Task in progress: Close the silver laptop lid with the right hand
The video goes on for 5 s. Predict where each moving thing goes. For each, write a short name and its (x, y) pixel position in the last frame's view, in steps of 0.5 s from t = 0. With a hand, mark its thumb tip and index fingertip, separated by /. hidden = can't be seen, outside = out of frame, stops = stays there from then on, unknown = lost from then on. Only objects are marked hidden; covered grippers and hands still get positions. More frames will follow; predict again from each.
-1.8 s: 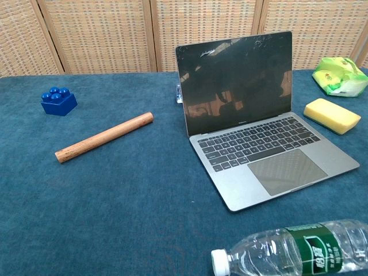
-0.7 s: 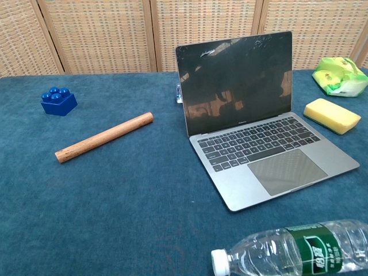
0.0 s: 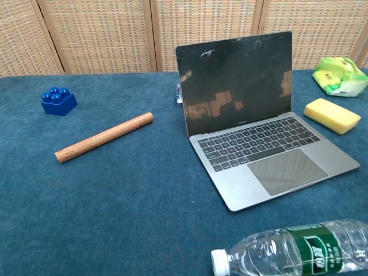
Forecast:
silver laptop: (256, 122) (256, 122) (256, 122) (256, 122) (256, 122) (256, 122) (256, 122) (257, 122) (259, 121) (264, 118) (265, 119)
right robot hand: outside outside (293, 8)/(267, 0) (255, 34)/(224, 18) (236, 41)/(209, 29) (231, 52)/(207, 41) (230, 54)/(208, 45) (237, 50)/(216, 43) (248, 49)/(228, 40) (265, 47)/(244, 39) (268, 50)/(247, 40)

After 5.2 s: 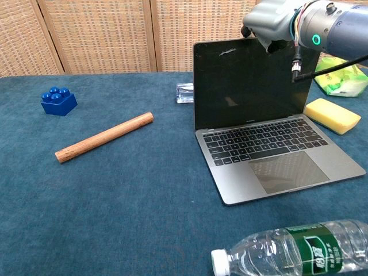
silver laptop: (266, 119) (267, 120) (269, 121) (271, 122) (273, 127) (276, 134) (278, 143) (279, 150) (279, 154) (279, 155) (278, 156)
right robot hand: (269, 51)/(248, 41) (277, 52)/(255, 42) (287, 53)/(264, 43) (303, 56)/(280, 45) (322, 66)/(297, 55) (348, 82)/(320, 71) (364, 102)/(340, 92) (367, 121)/(357, 108) (367, 141)/(363, 126) (367, 155)/(357, 142) (367, 167)/(349, 154)

